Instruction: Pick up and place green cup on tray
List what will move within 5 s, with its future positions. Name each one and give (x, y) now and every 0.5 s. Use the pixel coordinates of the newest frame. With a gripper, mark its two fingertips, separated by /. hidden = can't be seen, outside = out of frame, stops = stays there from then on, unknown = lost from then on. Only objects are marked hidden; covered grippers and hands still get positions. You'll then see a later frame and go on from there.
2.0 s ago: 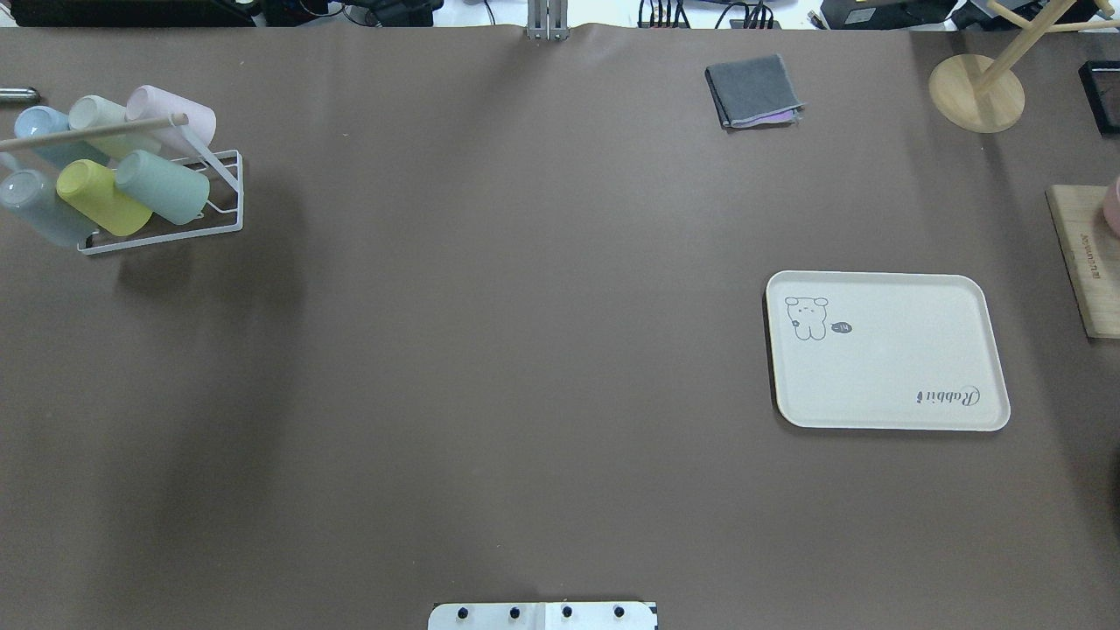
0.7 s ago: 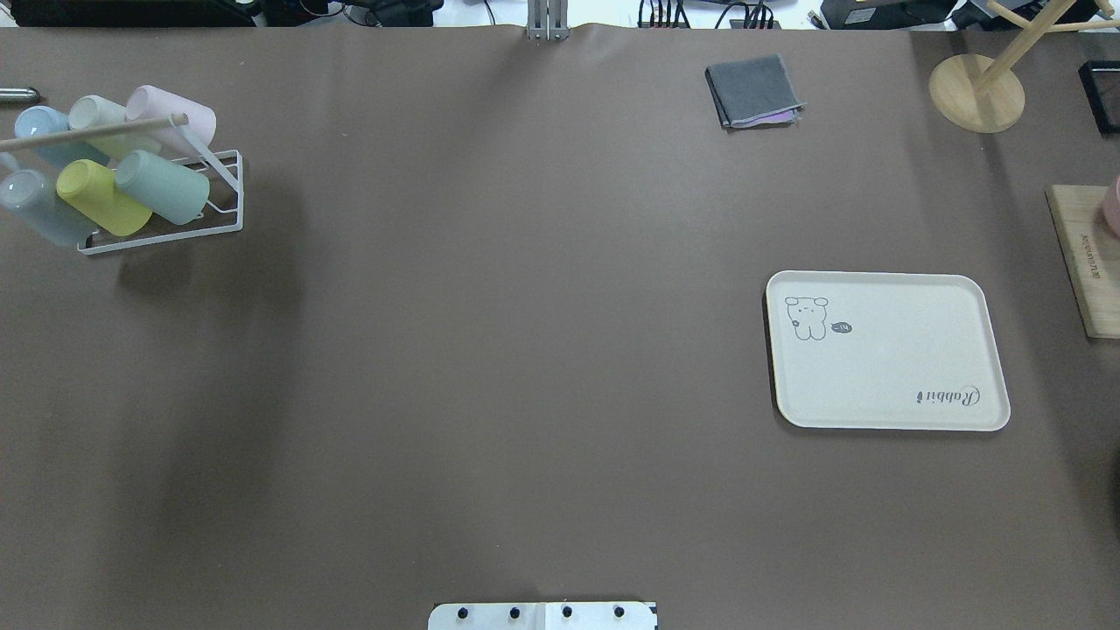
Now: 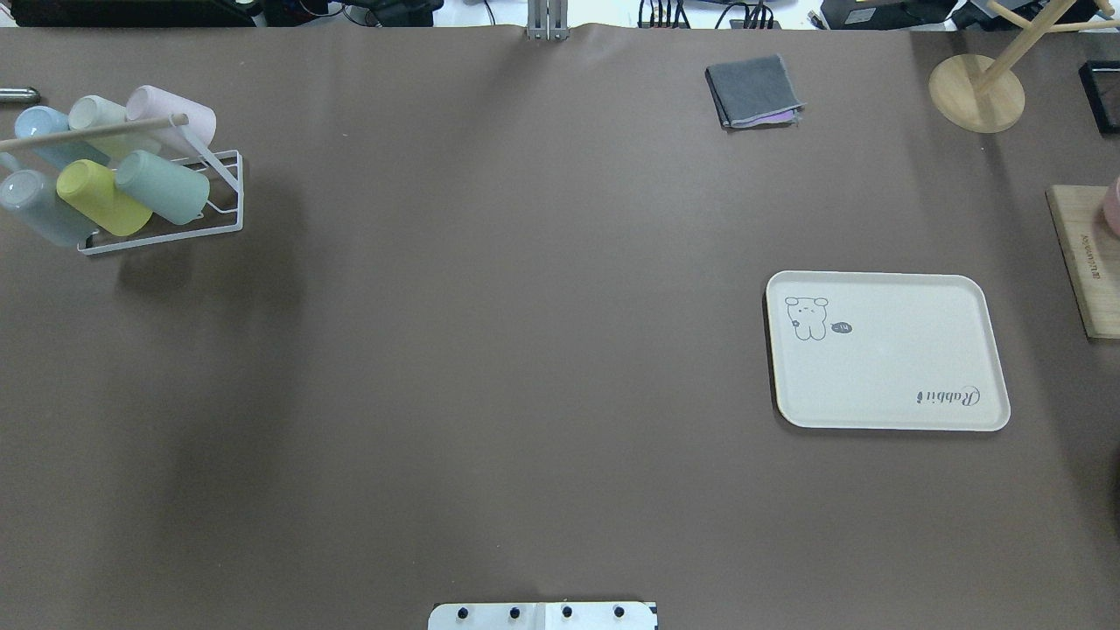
robot's left gripper: outside outside outside outside outside outside/(6, 110) (52, 47)/(54, 124) (98, 82)/(77, 147) (152, 132)/(115, 184) (182, 175)/(137, 217) (182, 187)/(138, 227)
robot's right gripper: outside outside outside outside outside outside (1053, 292)/outside (1010, 306)/(1074, 298) (987, 304)/(1049, 304) (975, 306)/(1031, 307) (971, 310)/(1019, 311)

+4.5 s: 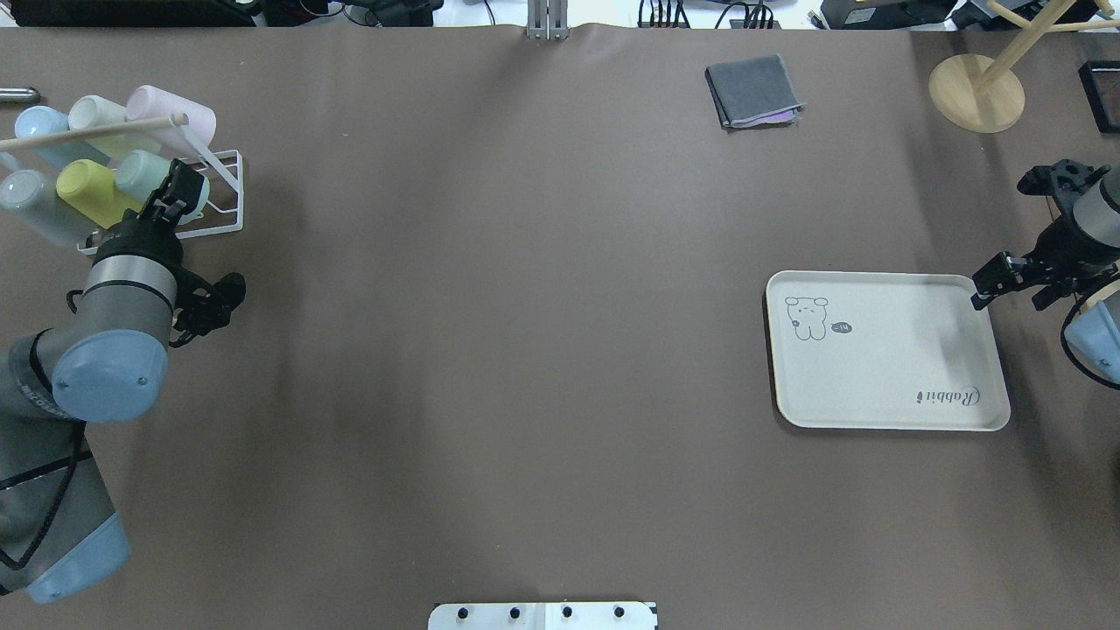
white rabbit tray: (885, 350) (885, 350) (885, 350) (885, 350) (882, 350) (874, 351) (865, 352) (812, 299) (740, 253) (676, 245) (641, 252)
robot's left gripper: (182, 174)/(137, 217) (182, 187)/(138, 227) (189, 191)/(146, 230) (194, 191)/(151, 230) (189, 188)/(147, 227) (184, 185)/(143, 224) (192, 171)/(149, 210) (189, 163)/(146, 201) (178, 158)/(137, 196) (190, 156)/(149, 194) (190, 157)/(149, 195)
robot's right gripper: (975, 306)/(1031, 307) (971, 310)/(1019, 311) (972, 313)/(1009, 314) (977, 314)/(992, 314) (977, 314)/(986, 314) (973, 314)/(975, 315) (963, 300)/(965, 300) (928, 259)/(930, 260) (865, 220)/(867, 221) (796, 208)/(799, 209) (759, 216)/(761, 217)

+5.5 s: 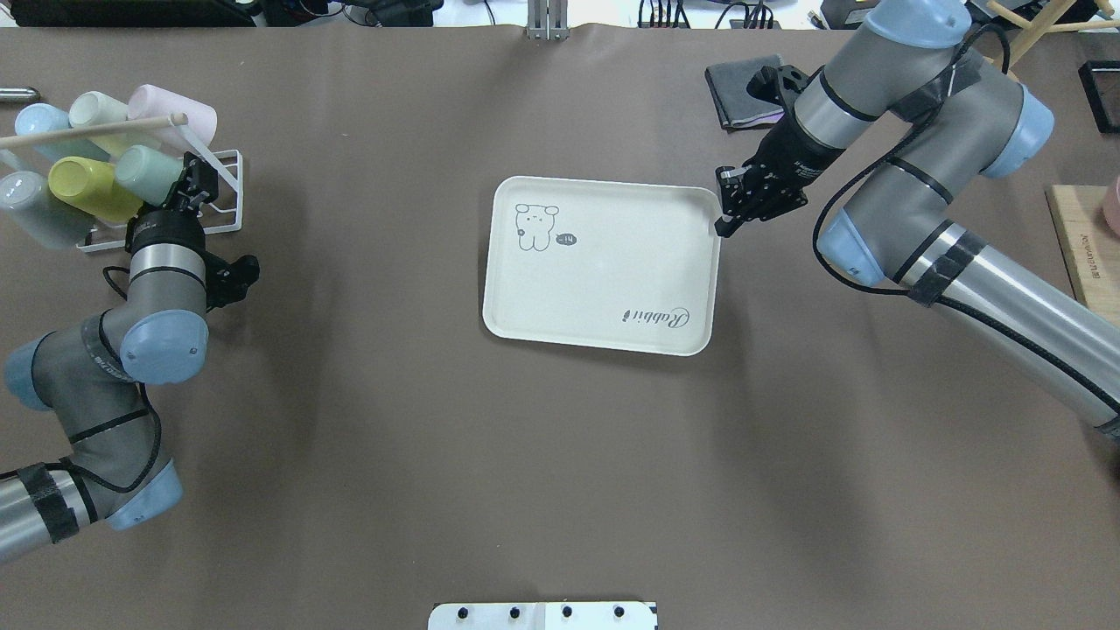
white rabbit tray: (602, 264) (569, 278) (548, 294) (542, 308) stops
green cup: (161, 180) (165, 176) (168, 170) (160, 160) (148, 153) (134, 149) (121, 141) (117, 120) (151, 107) (184, 101) (249, 122)
robot's left gripper: (194, 157)/(155, 191) (198, 154)/(165, 182) (198, 148)/(165, 175) (189, 139)/(155, 163) (187, 137)/(150, 158) (173, 134)/(133, 154) (157, 128)/(115, 146) (162, 101)/(119, 121) (200, 92)/(163, 116) (229, 81)/(202, 112) (293, 94)/(286, 139)
robot's right gripper: (722, 231)/(724, 232) (683, 246)/(686, 247) (661, 260)/(663, 260) (651, 271)/(653, 271) (651, 255)/(674, 255) (741, 223)/(797, 228) (917, 235)/(977, 236) (1070, 260)/outside outside outside outside

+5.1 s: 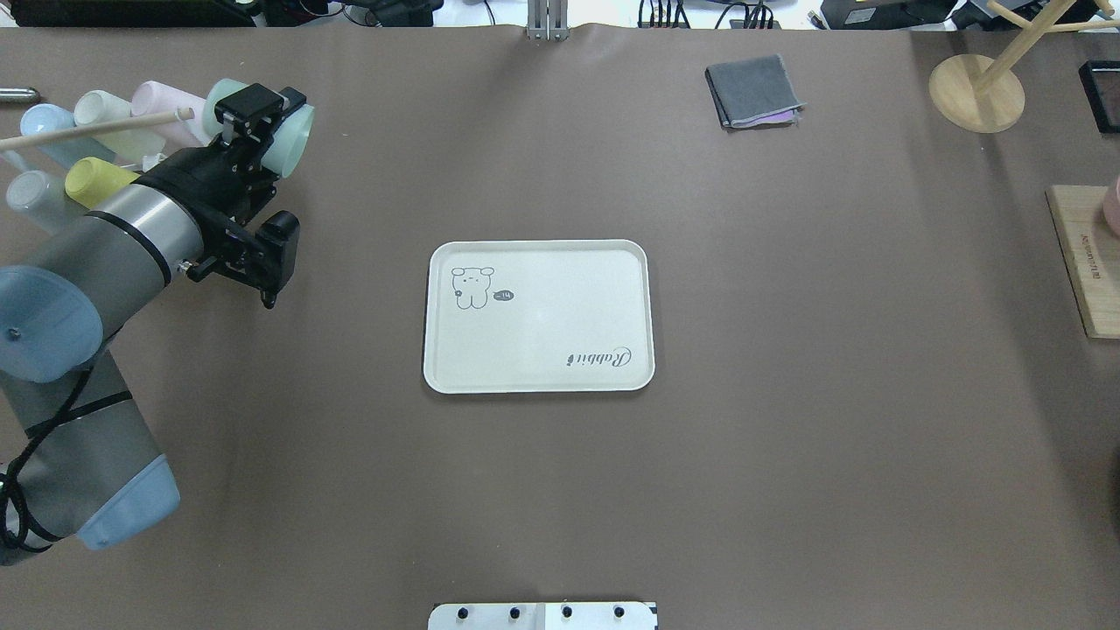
green cup: (259, 126) (349, 160) (415, 185) (465, 213) (507, 237) (542, 244) (561, 266) (570, 286) (556, 289) (548, 290) (548, 292)
robot's left gripper: (305, 97)/(300, 144) (375, 118)/(389, 174) (428, 148)/(451, 204) (482, 188)/(511, 234) (520, 213)/(550, 251) (547, 216)/(577, 251) (566, 253)/(592, 289) (578, 269)/(602, 308) (558, 263)/(582, 302) stops

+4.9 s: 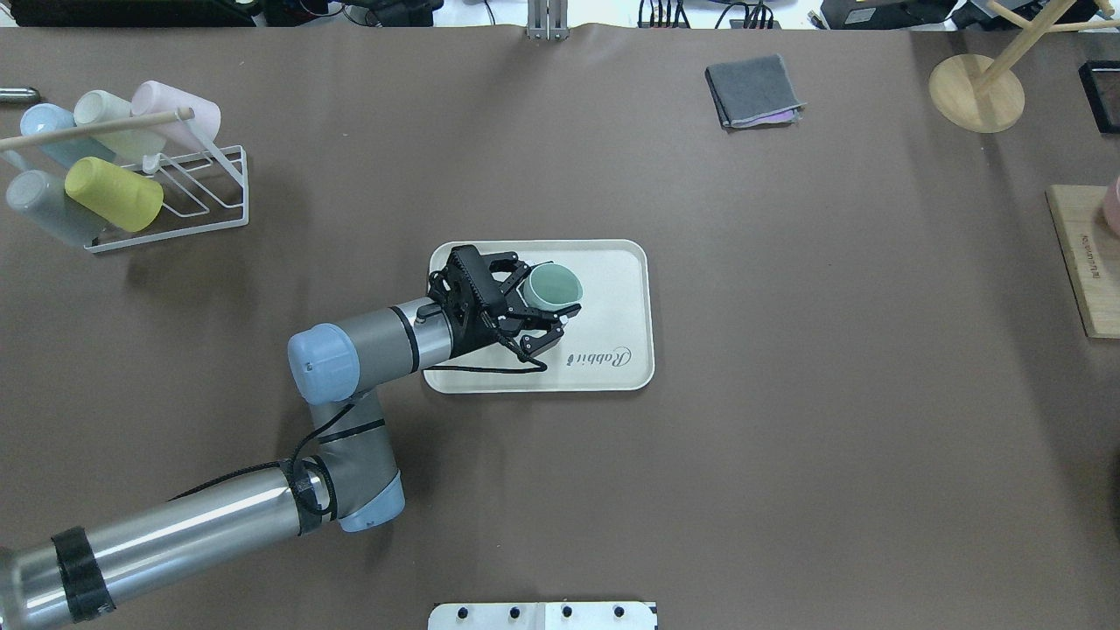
green cup: (548, 292) (548, 294) (541, 296) (524, 301) (507, 306) stops
robot's left gripper: (556, 268)/(579, 306) (553, 270)/(577, 307) (543, 268)/(571, 314) (499, 276)/(530, 329) (494, 275)/(525, 330) (494, 232)/(531, 290) (417, 165)/(462, 217) (286, 71)/(330, 138) (46, 12)/(107, 76) outside outside

